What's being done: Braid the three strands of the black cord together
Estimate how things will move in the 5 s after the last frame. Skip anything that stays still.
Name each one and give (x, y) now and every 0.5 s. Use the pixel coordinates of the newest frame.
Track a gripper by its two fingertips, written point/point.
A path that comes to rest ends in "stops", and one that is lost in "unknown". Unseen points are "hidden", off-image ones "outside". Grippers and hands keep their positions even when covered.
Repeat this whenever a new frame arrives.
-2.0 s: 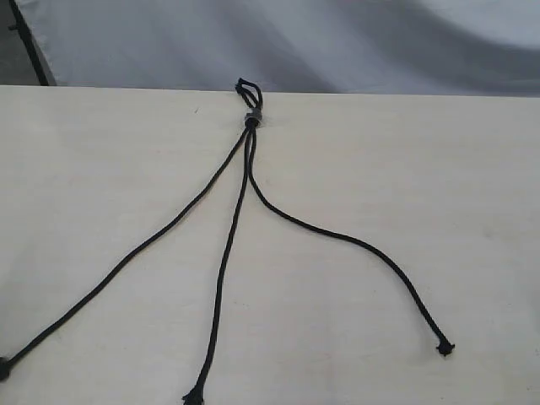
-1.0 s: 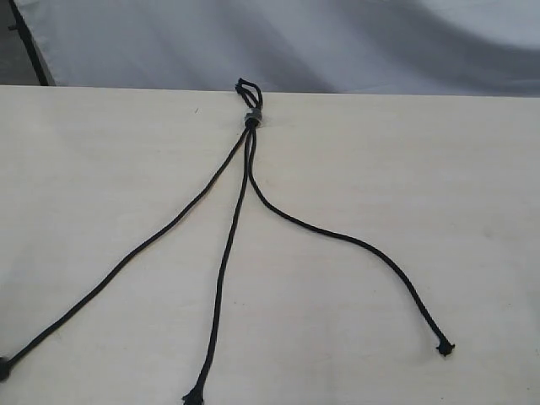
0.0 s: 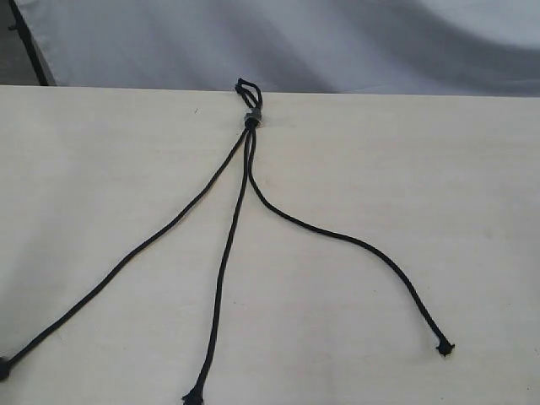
black three-strand cord: (228, 245) (228, 245) (228, 245) (228, 245) (228, 244) (232, 240) (238, 228) (247, 222) (247, 216) (255, 211) (257, 218)
right gripper: outside (245, 191)/(309, 187) (190, 295)/(234, 287) (193, 321)/(227, 305) (207, 325)/(221, 322) (231, 294)/(240, 294) (276, 218)/(286, 214) (339, 171)/(348, 169) (350, 137)/(359, 136) (405, 105)/(414, 105) (406, 156)/(415, 156)

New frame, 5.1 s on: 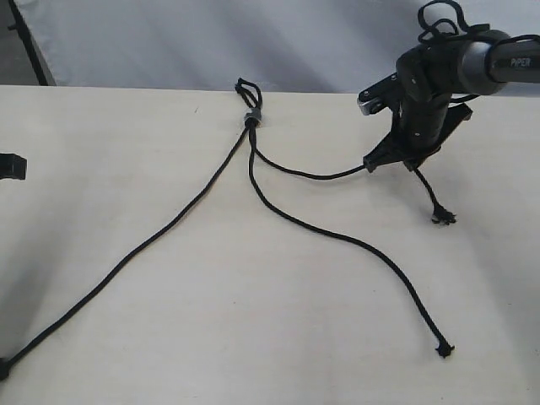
black three-strand cord: (257, 219) (259, 220) (263, 223) (259, 224) (239, 230) (227, 233) (227, 233) (227, 233) (227, 233) (227, 233) (215, 217)
left gripper: (24, 171)/(19, 160) (24, 171)/(19, 160) (25, 170)/(20, 159) (28, 170)/(22, 162) (43, 173)/(28, 180) (104, 215)/(92, 214) (192, 314)/(191, 284) (205, 378)/(205, 346) (199, 385)/(204, 360) (193, 381)/(198, 367) (99, 279)/(101, 271)
right gripper: (407, 166)/(415, 166) (408, 168)/(429, 161) (395, 178)/(453, 155) (358, 231)/(382, 237) (300, 177)/(319, 150) (314, 198)/(320, 132) (392, 294)/(380, 197) (398, 317)/(384, 215) stops

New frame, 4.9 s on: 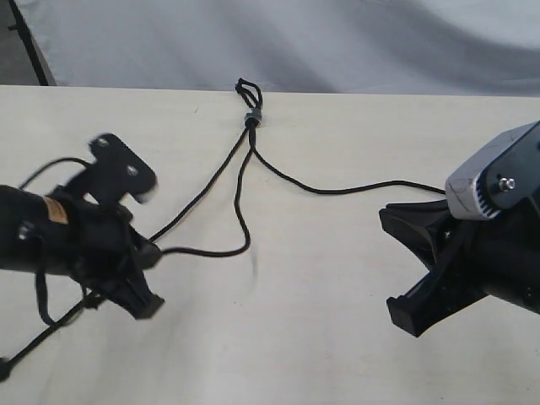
black three-strand cord: (218, 219) (204, 209) (198, 205) (197, 204) (196, 202) (198, 209) (200, 215) (201, 216) (201, 216) (211, 219) (216, 219)
left gripper: (114, 289)/(116, 281) (40, 239)/(41, 230) (9, 212)/(10, 201) (7, 200)/(8, 188) (5, 187)/(6, 175) (27, 221)/(29, 198) (48, 255)/(51, 222) (81, 295)/(92, 259) (87, 300)/(92, 286) (119, 309)/(121, 302) (138, 309)/(141, 301)
right gripper: (397, 316)/(384, 215) (397, 316)/(384, 215) (397, 317)/(384, 215) (397, 317)/(384, 216) (397, 317)/(384, 216) (379, 306)/(374, 220) (361, 294)/(363, 224) (352, 301)/(356, 236) (351, 306)/(355, 241) (379, 262)/(391, 216) (395, 223)/(411, 203)

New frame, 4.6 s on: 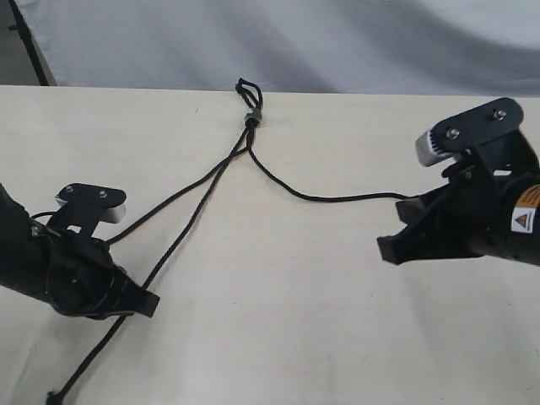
black three-strand cord: (213, 219) (217, 219) (220, 220) (216, 220) (213, 221) (237, 218) (246, 229) (247, 232) (247, 232) (252, 228) (273, 215)
left gripper: (127, 312)/(129, 305) (141, 308)/(144, 300) (159, 296)/(161, 288) (189, 251)/(192, 243) (220, 206)/(222, 198) (333, 220)/(334, 212) (332, 190)/(344, 158) (146, 169)/(144, 129) (91, 212)/(80, 180) stops
right gripper: (386, 251)/(400, 209) (397, 216)/(414, 202) (406, 198)/(423, 198) (409, 249)/(413, 207) (413, 300)/(403, 216) (474, 261)/(471, 158) (504, 236)/(519, 154) (410, 236)/(421, 199) (349, 264)/(340, 234) (384, 255)/(390, 245) (442, 197)/(448, 192)

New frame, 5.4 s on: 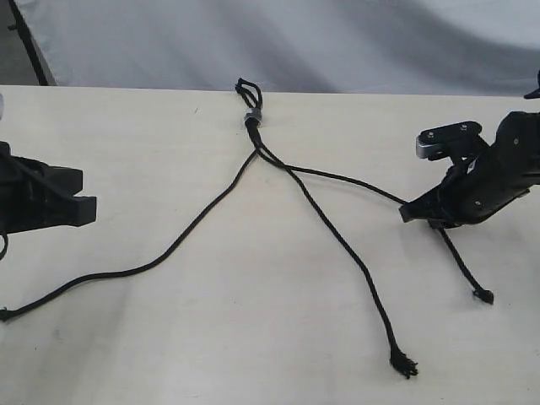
black three-strand cord: (283, 224) (284, 224) (284, 224) (284, 224) (284, 224) (285, 224) (281, 225) (261, 217) (240, 208) (225, 216) (235, 230)
left gripper: (90, 212)/(78, 180) (208, 272)/(219, 228) (354, 292)/(375, 254) (343, 234)/(365, 212) (350, 256)/(370, 238) (364, 272)/(387, 268) (356, 304)/(366, 303) (253, 251)/(262, 249) (150, 197)/(159, 196) (95, 230)/(104, 227) (145, 273)/(154, 269)
right gripper: (434, 225)/(440, 221) (487, 125)/(477, 94) (508, 100)/(498, 60) (510, 99)/(501, 57) stops

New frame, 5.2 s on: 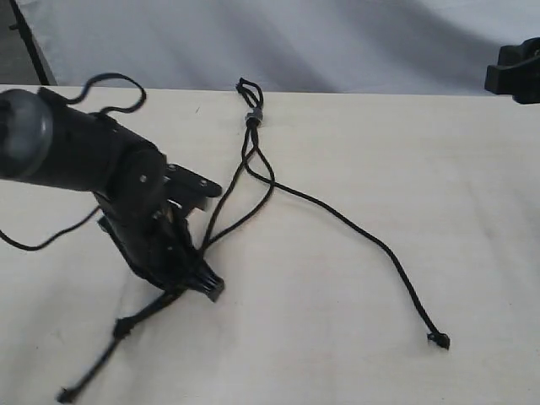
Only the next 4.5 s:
black three-strand cord: (241, 235) (265, 232) (243, 238) (237, 240) (237, 240) (239, 239) (243, 230) (246, 228) (246, 234) (246, 240)
left gripper: (175, 292)/(184, 287) (140, 274)/(148, 270) (87, 286)/(96, 281) (78, 274)/(90, 258) (76, 251)/(93, 222) (77, 240)/(96, 206) (78, 240)/(96, 205) (80, 239)/(97, 204) (81, 237)/(99, 202) (83, 236)/(100, 201)
right gripper: (510, 98)/(501, 57) (510, 98)/(501, 57) (510, 98)/(501, 57) (402, 193)/(403, 163) (265, 312)/(280, 296) (224, 363)/(238, 358) (258, 297)/(267, 295) (284, 262)/(294, 260) (301, 278)/(311, 278) (314, 292)/(325, 293)

